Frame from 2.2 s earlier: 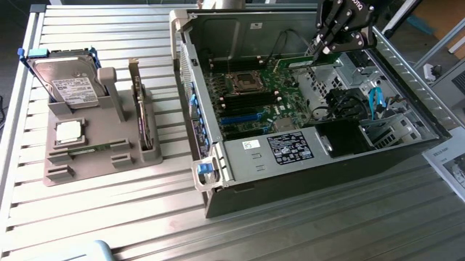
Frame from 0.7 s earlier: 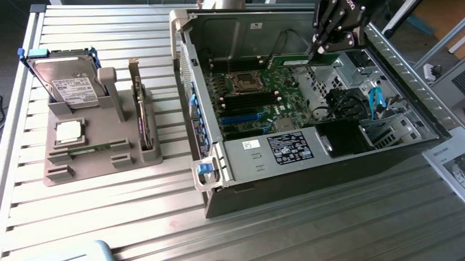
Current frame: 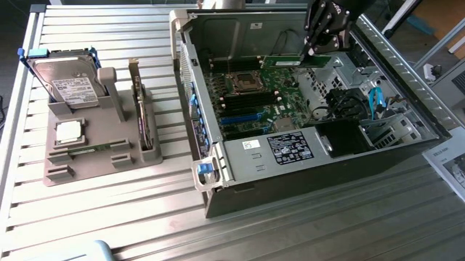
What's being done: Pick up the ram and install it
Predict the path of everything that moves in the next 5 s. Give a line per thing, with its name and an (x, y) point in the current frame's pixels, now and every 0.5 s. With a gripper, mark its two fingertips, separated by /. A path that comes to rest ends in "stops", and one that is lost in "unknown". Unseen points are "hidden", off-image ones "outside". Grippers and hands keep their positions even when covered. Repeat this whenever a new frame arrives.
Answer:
green RAM stick: (296, 62) (293, 64) (290, 68) (286, 72) (282, 75) (277, 79) (273, 83) (270, 88) (268, 89) (265, 88) (260, 91)
black robot gripper: (302, 62)/(301, 58) (300, 65)/(298, 61) (296, 68)/(295, 65) (292, 72)/(290, 69) (287, 76)/(286, 73) (283, 80)/(282, 77) (278, 84)/(278, 80) (276, 88)/(275, 85) (274, 89)/(272, 86) (271, 89)/(269, 85) (265, 91)/(264, 87)

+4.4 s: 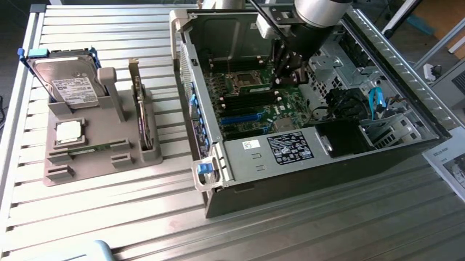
green RAM stick: (266, 88) (261, 90) (256, 93) (253, 97) (252, 98) stops
black robot gripper: (272, 88)/(270, 85) (267, 90)/(265, 87) (262, 93)/(261, 89) (259, 96)/(258, 93) (259, 98)/(258, 94) stops

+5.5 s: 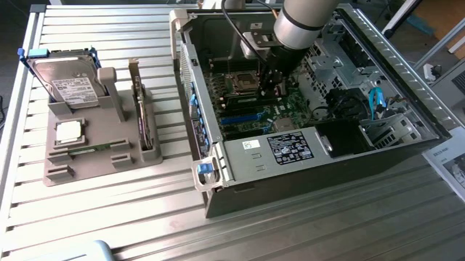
black robot gripper: (258, 100)/(257, 96) (258, 100)/(257, 96) (258, 101)/(257, 96) (259, 101)/(257, 96) (261, 97)/(259, 91) (263, 91)/(260, 84) (266, 85)/(262, 78) (268, 79)/(264, 72) (270, 75)/(266, 68) stops

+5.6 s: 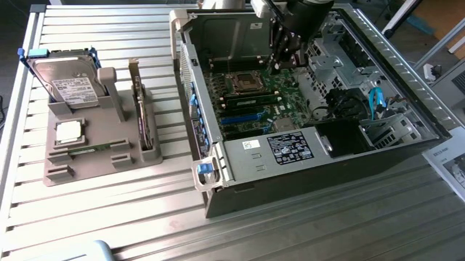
black robot gripper: (271, 74)/(269, 70) (284, 73)/(282, 70) (291, 74)/(289, 71) (294, 74)/(292, 71) (296, 74)/(294, 71) (296, 74)/(294, 71) (294, 75)/(292, 72) (288, 78)/(287, 75) (283, 82)/(281, 79) (279, 88)/(278, 85) (277, 93)/(275, 90)

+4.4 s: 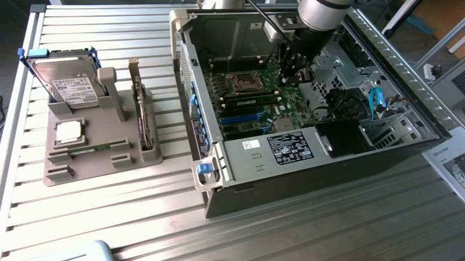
black robot gripper: (280, 86)/(278, 83) (277, 92)/(276, 89) (275, 96)/(274, 94) (276, 96)/(275, 93) (276, 95)/(274, 92) (269, 96)/(268, 93) (261, 96)/(259, 93) (251, 98)/(250, 95) stops

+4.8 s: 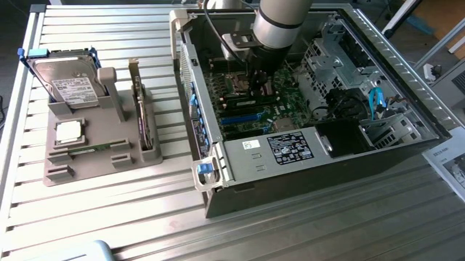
black robot gripper: (250, 100)/(249, 97) (250, 100)/(249, 97) (251, 97)/(250, 94) (252, 89)/(251, 86) (254, 82)/(253, 79) (256, 77)/(254, 74) (257, 73)/(256, 70) stops

